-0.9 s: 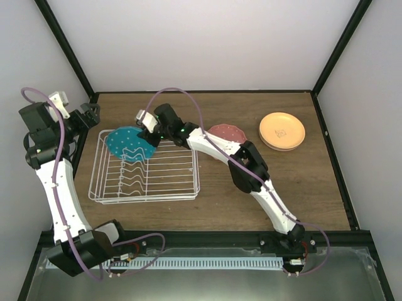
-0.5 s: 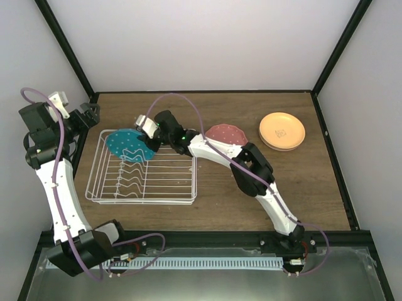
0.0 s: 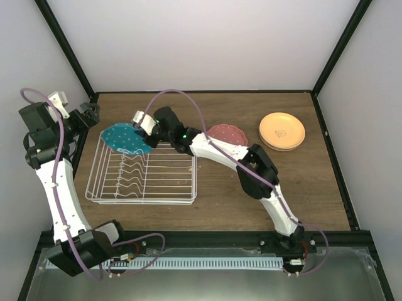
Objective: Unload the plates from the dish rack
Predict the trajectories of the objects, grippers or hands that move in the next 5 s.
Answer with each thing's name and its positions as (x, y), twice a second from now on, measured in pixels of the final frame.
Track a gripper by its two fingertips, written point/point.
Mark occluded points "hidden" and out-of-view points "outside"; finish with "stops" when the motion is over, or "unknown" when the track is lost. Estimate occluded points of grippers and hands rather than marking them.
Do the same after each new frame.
teal polka-dot plate: (126, 139) (149, 100) (217, 86) (229, 122) (223, 132) (222, 133) (222, 133) (222, 133) (221, 134) (220, 138) (220, 139)
robot's right gripper: (136, 131)/(138, 126) (156, 98)/(159, 94) (233, 71)/(238, 71) (242, 130)/(246, 131) (237, 130)/(240, 131) (236, 131)/(239, 132) (236, 131)/(240, 133) (235, 132)/(239, 135) (234, 133)/(238, 135) (233, 140)/(239, 143) (230, 140)/(240, 144)

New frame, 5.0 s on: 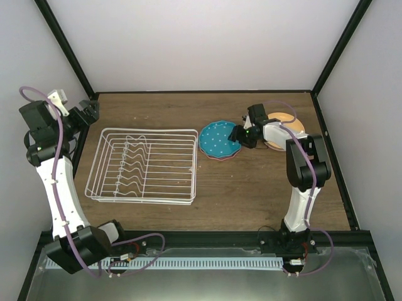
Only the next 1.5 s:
teal polka-dot plate: (220, 139) (227, 143) stops
pink polka-dot plate: (220, 142) (227, 145) stops
robot's right gripper: (230, 140)/(240, 144) (230, 139)/(249, 145) (233, 137)/(253, 144) (235, 130)/(255, 136)

